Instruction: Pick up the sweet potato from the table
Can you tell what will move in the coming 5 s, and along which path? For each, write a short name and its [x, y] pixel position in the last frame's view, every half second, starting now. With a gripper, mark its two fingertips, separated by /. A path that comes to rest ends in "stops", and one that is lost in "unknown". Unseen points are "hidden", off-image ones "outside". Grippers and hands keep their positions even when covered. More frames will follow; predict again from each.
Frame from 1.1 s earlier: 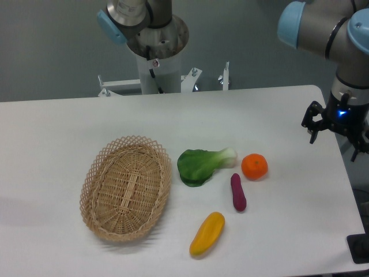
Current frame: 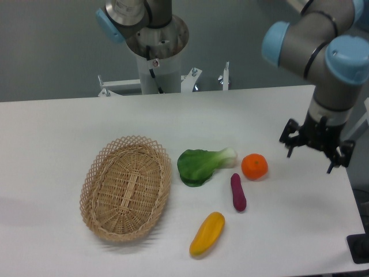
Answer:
purple sweet potato: [238, 192] [238, 192] [238, 192] [238, 192] [238, 192] [242, 194] [245, 196] [249, 198] [271, 180] [292, 162] [309, 148]
gripper: [328, 168]/[291, 154] [301, 194]/[266, 187] [272, 198]/[241, 191] [259, 202]/[229, 196] [257, 201]/[226, 195] [256, 201]/[226, 195] [252, 200]/[238, 197] [256, 203]/[245, 201] [276, 215]/[263, 213] [301, 191]/[287, 187] [319, 152]/[306, 146]

